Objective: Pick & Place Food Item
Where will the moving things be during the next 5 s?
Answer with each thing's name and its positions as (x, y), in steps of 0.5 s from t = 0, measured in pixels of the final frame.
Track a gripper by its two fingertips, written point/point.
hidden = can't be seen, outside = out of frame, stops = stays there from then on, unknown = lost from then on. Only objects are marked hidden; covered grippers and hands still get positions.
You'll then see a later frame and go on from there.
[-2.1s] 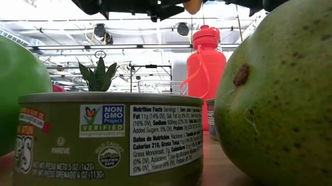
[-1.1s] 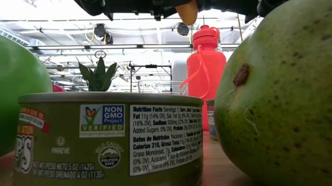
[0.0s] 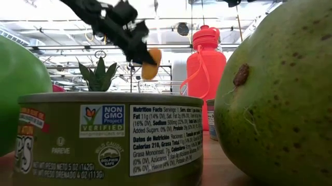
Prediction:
orange bread roll: (151, 64) (152, 81) (151, 84) hidden hidden hidden hidden hidden hidden hidden hidden
silver wire basket: (166, 100) (166, 100) (165, 100) (164, 100) (164, 100) (164, 100) (164, 100) (164, 100) (164, 100) (164, 100) (158, 101)
robot's left gripper: (155, 68)/(157, 66) (155, 87)/(157, 86) (153, 89)/(155, 88) (153, 90)/(157, 86) (154, 63)/(158, 58) (152, 46)/(155, 40) (152, 46)/(155, 40) (152, 47)/(155, 40) (151, 48)/(154, 42) (150, 49)/(153, 43) (141, 39)/(142, 31)
robot's right gripper: outside (222, 4)/(220, 4) outside (280, 37)/(280, 37) (299, 67)/(299, 67) (271, 93)/(271, 93) (254, 108)/(254, 108) (240, 107)/(240, 107) (230, 111)/(230, 111) (228, 107)/(228, 107) (233, 108)/(233, 108)

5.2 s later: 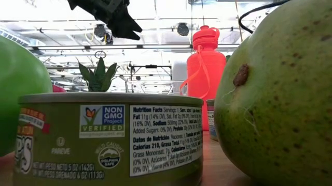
red water bottle: (206, 81) (206, 81) (206, 81) (206, 81) (206, 81) (206, 81) (206, 81) (205, 81) (200, 82) (195, 83) (191, 84)
robot's left gripper: (141, 39)/(142, 32) (139, 39)/(140, 31) (141, 37)/(140, 29) (135, 36)/(132, 27) (108, 34)/(104, 25) (98, 31)/(96, 28) (107, 10)/(104, 8) (108, 13)/(106, 11) stops
robot's right gripper: (233, 108)/(233, 109) (228, 104)/(228, 104) (226, 103)/(226, 103) (251, 71)/(246, 76) (293, 2)/(284, 6) (269, 52)/(269, 52) (271, 41)/(271, 41) (283, 57)/(283, 57) (229, 74)/(229, 74) (205, 113)/(205, 113) (196, 114)/(196, 114)

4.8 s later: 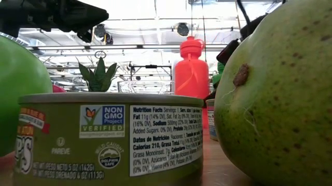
small tin can with red and blue label: (238, 121) (238, 121) (233, 121) (230, 121) hidden hidden hidden hidden hidden hidden hidden
robot's left gripper: (109, 14)/(107, 12) (109, 17)/(107, 15) (109, 17)/(107, 14) (110, 18)/(108, 16) (109, 21)/(107, 18) (109, 21)/(107, 18) (109, 21)/(108, 18) (110, 21)/(109, 18) (114, 24)/(113, 21) (127, 23)/(126, 21) outside
robot's right gripper: (198, 114)/(198, 114) (214, 104)/(214, 104) (247, 85)/(247, 85) (233, 134)/(233, 134) (257, 126)/(257, 126) (266, 77)/(257, 79) (292, 112)/(271, 108) (284, 132)/(273, 127) (290, 149)/(289, 148) (281, 120)/(281, 120) (280, 109)/(280, 109)

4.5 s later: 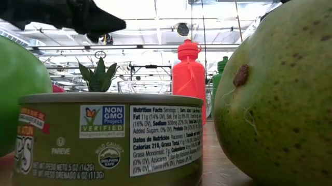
small tin can with red and blue label: hidden hidden hidden hidden (234, 91) (235, 91) (236, 88) (212, 64) (156, 41) (94, 19) (73, 31)
robot's left gripper: (127, 23)/(126, 21) outside (205, 39)/(203, 35) (219, 60)/(223, 67) (219, 70)/(224, 76) (231, 78)/(240, 91) (237, 78)/(242, 83) (215, 56)/(217, 58) outside outside (71, 36)/(63, 43)
robot's right gripper: (281, 120)/(281, 120) (280, 109)/(280, 109) (272, 101)/(272, 101) (247, 80)/(247, 80) (232, 78)/(232, 78) (228, 73)/(228, 73) (231, 67)/(231, 67) (240, 63)/(230, 70) (258, 52)/(245, 56) (259, 67)/(252, 67) (266, 62)/(264, 62)

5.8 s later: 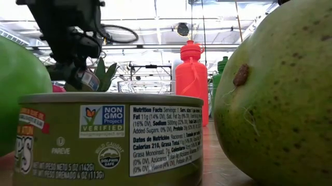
small tin can with red and blue label: (82, 85) (91, 96) hidden hidden hidden hidden hidden hidden hidden hidden hidden
robot's left gripper: (87, 81)/(82, 90) (93, 94)/(87, 103) (90, 99)/(81, 111) (89, 97)/(79, 107) (110, 52)/(102, 52) (97, 28)/(94, 25) (92, 57)/(91, 55) (93, 54)/(91, 52) (93, 55)/(91, 53) (92, 59)/(90, 57) (92, 61)/(90, 59)
robot's right gripper: (264, 57)/(262, 57) (264, 57)/(262, 57) (264, 57)/(262, 57) (264, 57)/(262, 57) (264, 57)/(262, 57) (264, 57)/(262, 57) (260, 47)/(259, 48) (226, 19)/(222, 22) (202, 14)/(195, 23) (194, 28)/(186, 36) (193, 36)/(181, 46)

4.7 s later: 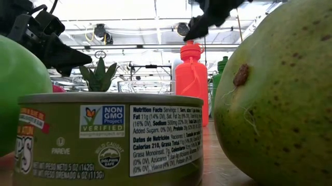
red water bottle: (191, 85) (191, 85) (191, 85) (191, 85) (186, 79) (169, 42) (183, 43) (187, 61) (188, 76) (190, 86) (191, 93)
robot's right gripper: (193, 37)/(185, 45) (191, 41)/(180, 50) (192, 57)/(183, 64) (191, 58)/(180, 66) (187, 62)/(180, 67) (174, 21)/(172, 27) (182, 20)/(185, 21) (182, 51)/(185, 52) (183, 67)/(185, 67) (185, 75)/(189, 75) (186, 83)/(191, 83)

